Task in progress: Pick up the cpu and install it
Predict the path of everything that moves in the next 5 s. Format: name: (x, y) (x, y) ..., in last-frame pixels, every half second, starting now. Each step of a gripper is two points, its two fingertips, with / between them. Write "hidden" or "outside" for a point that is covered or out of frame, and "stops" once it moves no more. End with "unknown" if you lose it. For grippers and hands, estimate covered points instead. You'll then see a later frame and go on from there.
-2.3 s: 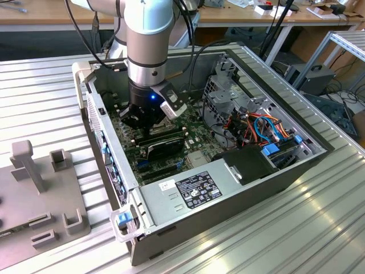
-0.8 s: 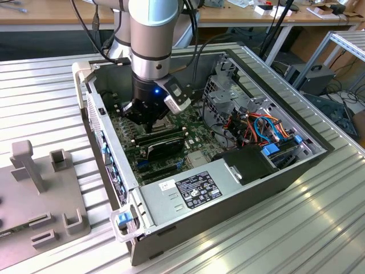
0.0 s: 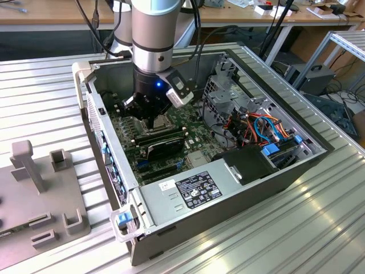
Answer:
gripper: (150, 126)/(150, 126) (150, 126)/(150, 126) (149, 127)/(149, 127) (147, 130)/(147, 130) stops

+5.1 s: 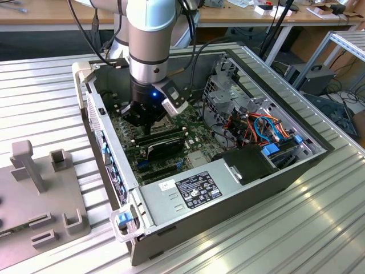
gripper: (147, 132)/(147, 132) (146, 132)/(146, 132) (146, 132)/(146, 132) (146, 132)/(145, 132) (145, 133)/(145, 133) (145, 133)/(145, 133) (146, 134)/(145, 134) (146, 132)/(146, 132) (146, 128)/(146, 128) (147, 124)/(147, 124) (149, 123)/(149, 123)

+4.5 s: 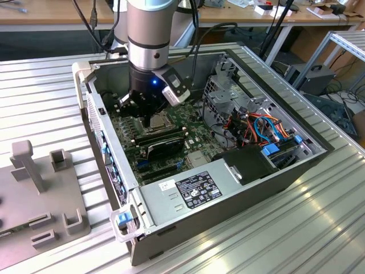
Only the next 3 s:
gripper: (147, 124)/(147, 124) (149, 123)/(149, 123) (156, 121)/(156, 121) (161, 120)/(161, 120) (161, 114)/(161, 114) (161, 107)/(160, 107) (160, 105)/(160, 105)

